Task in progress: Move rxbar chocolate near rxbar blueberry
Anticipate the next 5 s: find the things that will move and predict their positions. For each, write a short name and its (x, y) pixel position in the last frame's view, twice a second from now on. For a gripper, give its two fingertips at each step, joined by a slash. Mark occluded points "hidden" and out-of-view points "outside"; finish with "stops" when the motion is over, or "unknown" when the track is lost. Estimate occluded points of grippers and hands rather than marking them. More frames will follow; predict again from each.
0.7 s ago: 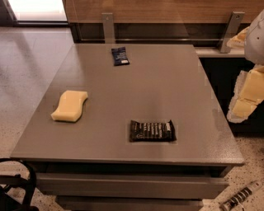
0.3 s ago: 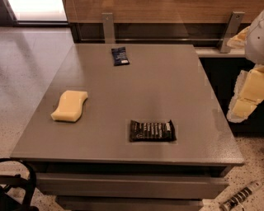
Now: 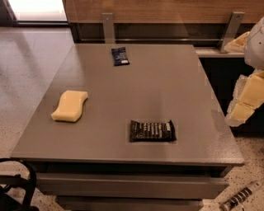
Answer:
robot gripper: (224, 48)/(229, 123) (213, 66)/(216, 135) (200, 80)/(198, 145) (191, 83)/(187, 146) (182, 86)/(177, 146) (173, 91)/(168, 149) (166, 96)/(162, 152) (160, 102)/(157, 154) (154, 107)/(153, 157) (150, 114)/(148, 147) (148, 120)/(146, 141)

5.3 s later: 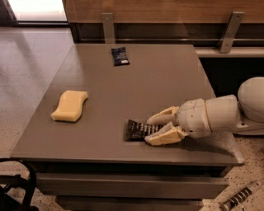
black chocolate RXBAR: (148, 132) (155, 116) (162, 99) (167, 82) (167, 63) (164, 50) (160, 42) (159, 41) (156, 40) (153, 40) (151, 44)
robot gripper: (147, 122)/(146, 139) (155, 105)/(154, 122) (164, 89)/(161, 104) (170, 73)/(167, 85) (172, 56)/(166, 66) (169, 45)/(163, 52) (165, 38)/(158, 44) (163, 37)/(157, 43) (159, 36)/(153, 41) (155, 36)/(149, 41) (152, 40)/(146, 44)

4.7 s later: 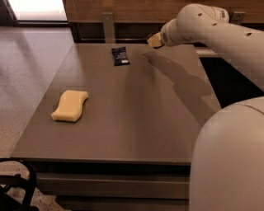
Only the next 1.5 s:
black chocolate RXBAR: (152, 41) (150, 45) (149, 47) (148, 47)
robot gripper: (154, 37)/(148, 41) (150, 41)/(145, 46) (149, 43)/(143, 47) (149, 43)/(143, 47)

